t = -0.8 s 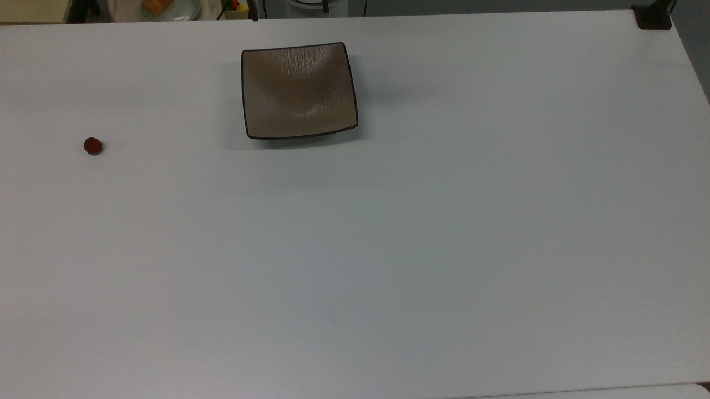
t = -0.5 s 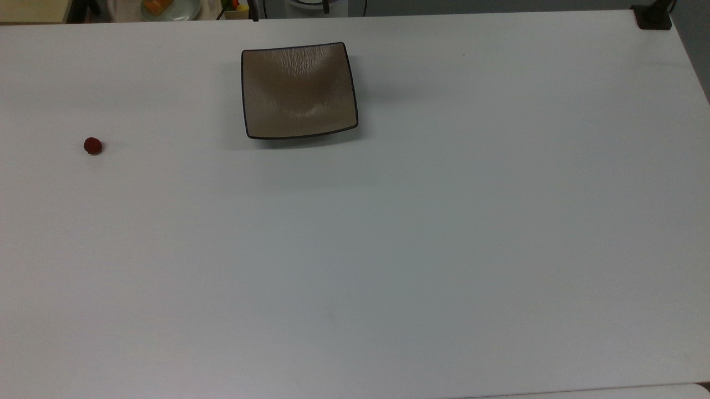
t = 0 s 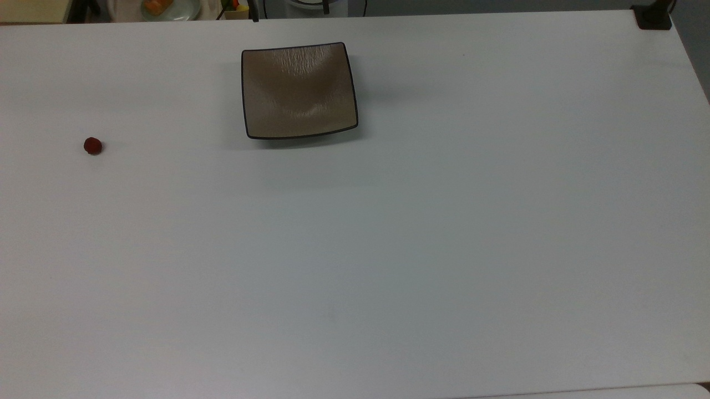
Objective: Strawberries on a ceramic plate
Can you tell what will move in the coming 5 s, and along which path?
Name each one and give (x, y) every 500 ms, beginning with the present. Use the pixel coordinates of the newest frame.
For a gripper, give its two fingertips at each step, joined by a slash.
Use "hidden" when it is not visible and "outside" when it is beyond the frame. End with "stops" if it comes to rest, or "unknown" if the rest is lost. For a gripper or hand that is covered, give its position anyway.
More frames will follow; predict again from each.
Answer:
gripper: outside (253, 5)/outside (215, 44)/(282, 38) (183, 72)/(248, 71) (152, 93)/(214, 92) (111, 102)/(172, 97) (85, 125)/(144, 115) (67, 137)/(124, 130) (68, 144)/(113, 139) (78, 150)/(116, 145) (89, 151)/(105, 149)

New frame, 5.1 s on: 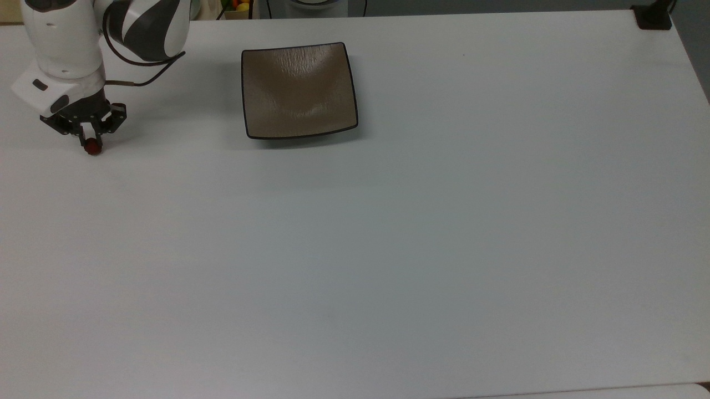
red strawberry: (93, 145) (93, 145) (95, 142) (117, 110) (169, 65) (238, 43) (272, 61) (291, 88) (299, 98) (294, 101) (291, 102)
gripper: (90, 151)/(104, 149) (90, 151)/(104, 149) (91, 147)/(105, 146) (114, 106)/(128, 103) (163, 54)/(176, 49) (239, 20)/(252, 14) (274, 43)/(286, 37) (294, 71)/(305, 66) (307, 85)/(318, 80) (291, 84)/(333, 69) (272, 12)/outside

